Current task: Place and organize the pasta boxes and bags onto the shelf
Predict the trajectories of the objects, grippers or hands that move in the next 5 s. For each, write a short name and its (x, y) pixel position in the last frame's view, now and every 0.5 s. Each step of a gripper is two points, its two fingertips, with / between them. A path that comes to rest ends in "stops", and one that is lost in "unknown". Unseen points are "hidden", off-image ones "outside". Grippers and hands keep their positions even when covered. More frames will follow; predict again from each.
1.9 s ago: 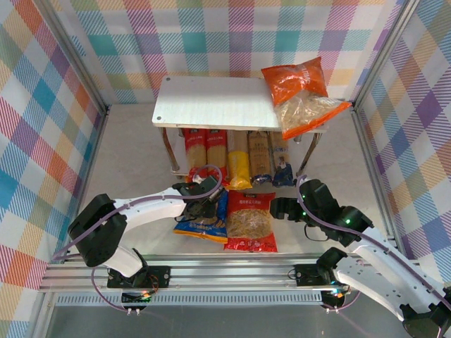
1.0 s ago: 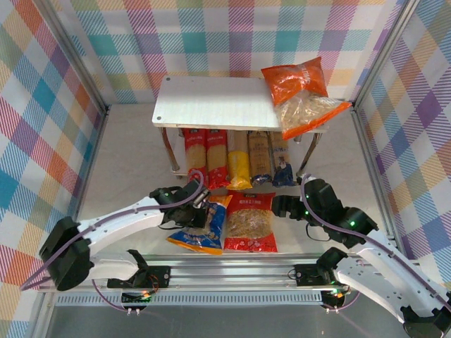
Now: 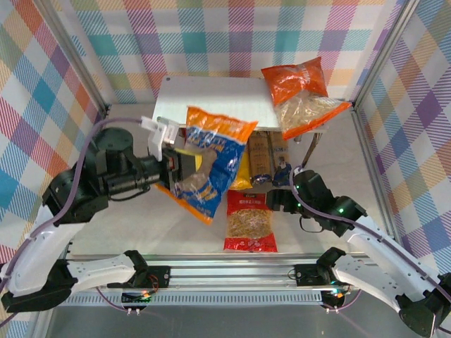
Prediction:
blue and orange pasta bag: (207, 162) (200, 103) (180, 82) (181, 85) (184, 90) stops
robot's left gripper: (200, 157)/(201, 157) (193, 100)/(194, 100) (178, 76)/(179, 76) (181, 79)/(181, 79) (183, 87)/(186, 87) (171, 90)/(196, 90) (137, 78)/(165, 79) (173, 184)/(193, 188) (167, 194)/(188, 196) (161, 195)/(182, 197) (157, 194)/(180, 196)
robot's right gripper: (269, 197)/(291, 198) (264, 196)/(286, 196) (260, 195)/(282, 195) (258, 195)/(280, 195) (256, 195)/(278, 195) (255, 196)/(277, 196) (255, 203)/(277, 201) (254, 229)/(278, 226) (240, 220)/(266, 219) (238, 221)/(263, 222) (240, 224)/(256, 224)

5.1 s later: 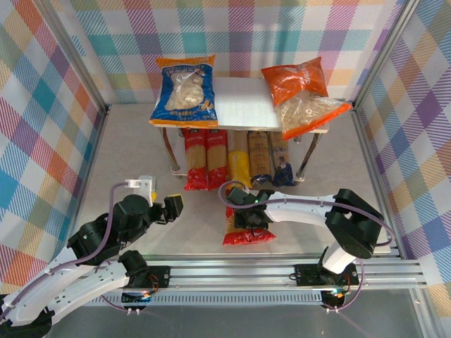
red bag of short pasta: (248, 218) (249, 217) (262, 220) (251, 184) (237, 135) (236, 93) (242, 90) (247, 88) (246, 90) stops
robot's left gripper: (157, 194)/(179, 196) (158, 194)/(178, 196) (156, 194)/(176, 196) (152, 190)/(174, 191) (155, 189)/(176, 190) (154, 188)/(176, 190) (152, 188)/(174, 190) stops
robot's right gripper: (241, 224)/(254, 224) (246, 222)/(247, 222) (261, 224)/(263, 224) (250, 205)/(251, 204) (241, 137)/(243, 136) (237, 87)/(239, 86) (239, 88)/(241, 87) (243, 88)/(251, 86) (235, 86)/(260, 82) (251, 76)/(251, 76) (244, 88)/(244, 88)

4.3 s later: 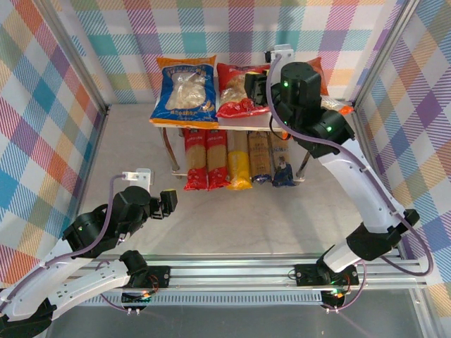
robot's left gripper: (150, 189)/(173, 191) (150, 189)/(172, 191) (150, 189)/(174, 191) (147, 189)/(173, 191) (134, 184)/(165, 184) (118, 181)/(147, 173) (121, 183)/(147, 173) (124, 184)/(149, 174) (122, 178)/(148, 169) (137, 174)/(161, 169) (139, 169)/(163, 167)
robot's right gripper: (251, 74)/(263, 73) (243, 85)/(243, 85) (244, 92)/(246, 91) (235, 93)/(252, 91) (327, 86)/(353, 88) (370, 159)/(394, 170) (329, 182)/(351, 191) (325, 173)/(341, 187) (318, 168)/(336, 179) (318, 171)/(336, 181) (319, 167)/(340, 177)

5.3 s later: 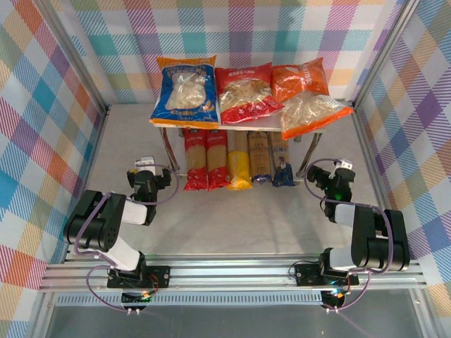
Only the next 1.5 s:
robot's right gripper: (315, 167)/(337, 175) (310, 159)/(334, 162) stops

